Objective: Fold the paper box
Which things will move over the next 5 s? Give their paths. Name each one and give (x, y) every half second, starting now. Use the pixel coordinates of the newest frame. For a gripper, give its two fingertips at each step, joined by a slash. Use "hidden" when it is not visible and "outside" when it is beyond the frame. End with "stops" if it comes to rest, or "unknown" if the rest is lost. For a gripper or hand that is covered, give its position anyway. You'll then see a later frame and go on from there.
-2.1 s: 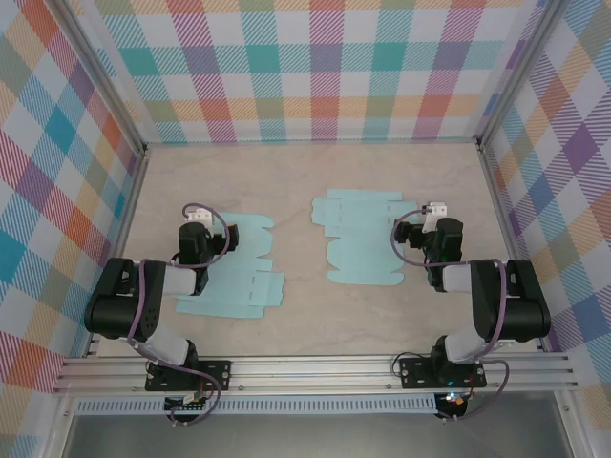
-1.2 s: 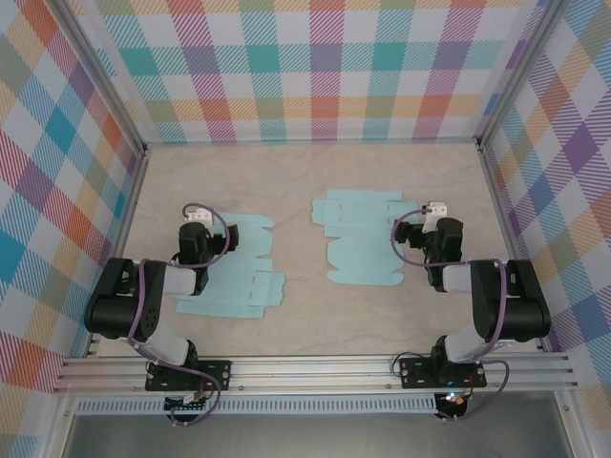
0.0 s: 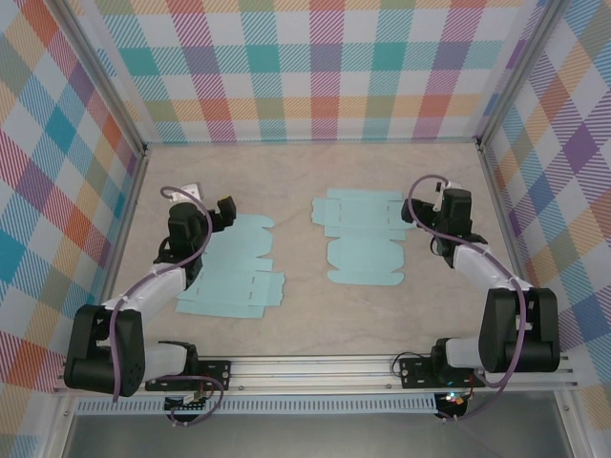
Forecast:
light blue paper box blank: (365, 235) (365, 235) (365, 235) (365, 235) (361, 239) (350, 237) (339, 235) (328, 233) (325, 228) (321, 222) (332, 227)
robot's left gripper: (193, 205)/(226, 199) (264, 195)/(290, 188) (302, 205)/(319, 200) (313, 212)/(324, 209) (322, 215)/(322, 215) (303, 210)/(303, 210) (293, 212)/(293, 212) (290, 211)/(290, 211) (291, 213)/(292, 213) (289, 216)/(290, 216) (285, 224)/(285, 225)
robot's right gripper: (411, 204)/(442, 212) (402, 215)/(430, 229) (403, 217)/(430, 234) (401, 219)/(427, 237) (399, 218)/(425, 236) (389, 222)/(413, 234) (379, 224)/(398, 231) (373, 222)/(389, 229) (374, 222)/(387, 224) (378, 221)/(392, 213) (377, 225)/(391, 213)

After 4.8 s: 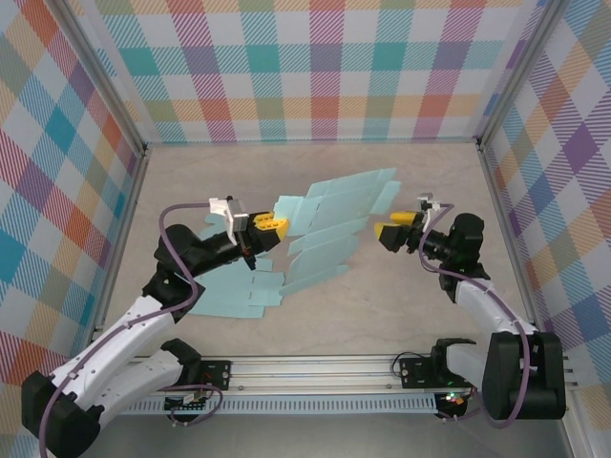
light blue paper box blank: (330, 225) (335, 231) (332, 227) (339, 218) (344, 218) (329, 228) (321, 233) (319, 236) (318, 238) (322, 238) (350, 237)
robot's left gripper: (287, 221)/(288, 221) (284, 224)/(284, 225) (282, 218)/(282, 219) (255, 197)/(284, 223) (256, 151)/(286, 192) (278, 132)/(284, 177) (292, 153)/(291, 187) (301, 163)/(298, 194) (299, 179)/(298, 191) (298, 195)/(299, 197) (325, 201)/(325, 201)
robot's right gripper: (376, 225)/(391, 216) (377, 228)/(386, 211) (379, 223)/(379, 223) (374, 230)/(375, 230) (370, 234)/(370, 233) (356, 243)/(356, 241) (348, 245)/(348, 244) (345, 245)/(346, 244) (346, 243)/(346, 242) (353, 232)/(357, 229) (386, 219)/(408, 221)

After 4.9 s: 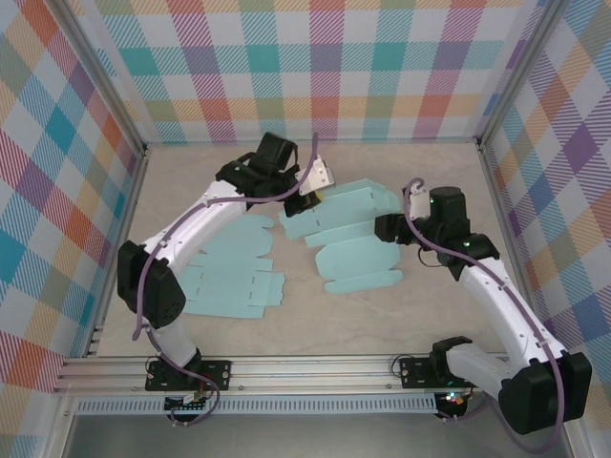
light blue paper box blank: (350, 234) (349, 251) (354, 250) (357, 246) (356, 243) (354, 241) (354, 244) (353, 246) (353, 245) (353, 243) (351, 239)
robot's left gripper: (320, 198)/(320, 199) (330, 214)/(330, 214) (330, 221)/(330, 222) (333, 206)/(333, 207) (335, 203)/(336, 204) (337, 204)/(337, 204) (335, 206)/(335, 207) (332, 210)/(332, 211) (332, 208)/(333, 208) (325, 207)/(325, 208) (322, 205)/(323, 206)
robot's right gripper: (376, 222)/(396, 220) (408, 213)/(428, 223) (392, 203)/(408, 214) (385, 190)/(400, 201) (371, 190)/(388, 201) (364, 195)/(375, 204) (366, 200)/(376, 208) (376, 216)/(397, 228) (377, 231)/(399, 243) (375, 226)/(395, 236) (372, 219)/(386, 227)

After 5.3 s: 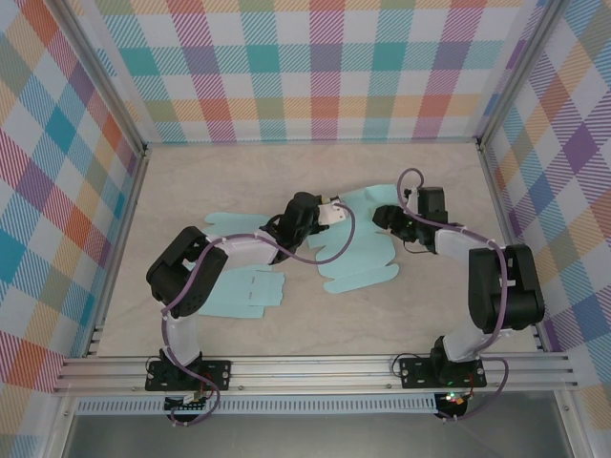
robot's right gripper: (374, 217)/(386, 224) (377, 219)/(383, 223) (381, 220)/(384, 223) (380, 211)/(387, 218) (383, 207)/(394, 217) (382, 207)/(387, 211) (375, 211)/(380, 217) (370, 214)/(378, 224) (376, 226)/(386, 236) (419, 202)/(428, 212) (405, 199)/(411, 207)

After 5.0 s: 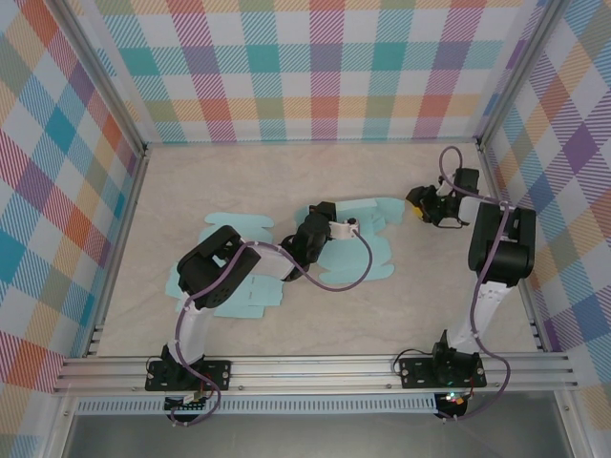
robot's right gripper: (405, 199)/(411, 207) (387, 206)/(393, 214) (377, 219)/(385, 226) (372, 220)/(382, 225) (369, 219)/(379, 221) (364, 228)/(375, 230) (364, 221)/(379, 224) (369, 224)/(387, 226) (401, 223)/(416, 230) (387, 216)/(400, 222) (376, 219)/(389, 223)

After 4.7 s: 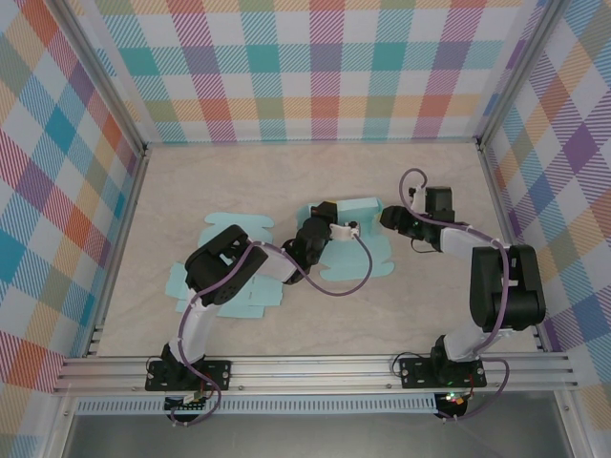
light blue paper box blank: (347, 238) (348, 238) (349, 235) (350, 233) (350, 230) (356, 233) (363, 237) (367, 238) stops
robot's left gripper: (334, 203)/(334, 204) (335, 203)/(335, 204) (336, 204)/(336, 204) (339, 200)/(339, 206) (315, 176)/(339, 201) (257, 175)/(297, 184) (242, 202)/(276, 197) (291, 205)/(322, 203) (291, 208)/(324, 206) (308, 205)/(341, 206) (301, 221)/(333, 221)
robot's right gripper: (382, 217)/(395, 222) (370, 222)/(383, 226) (370, 217)/(380, 219) (374, 215)/(377, 215) (376, 211)/(377, 211) (382, 205)/(383, 205) (390, 209)/(391, 209) (393, 214)/(394, 214) stops

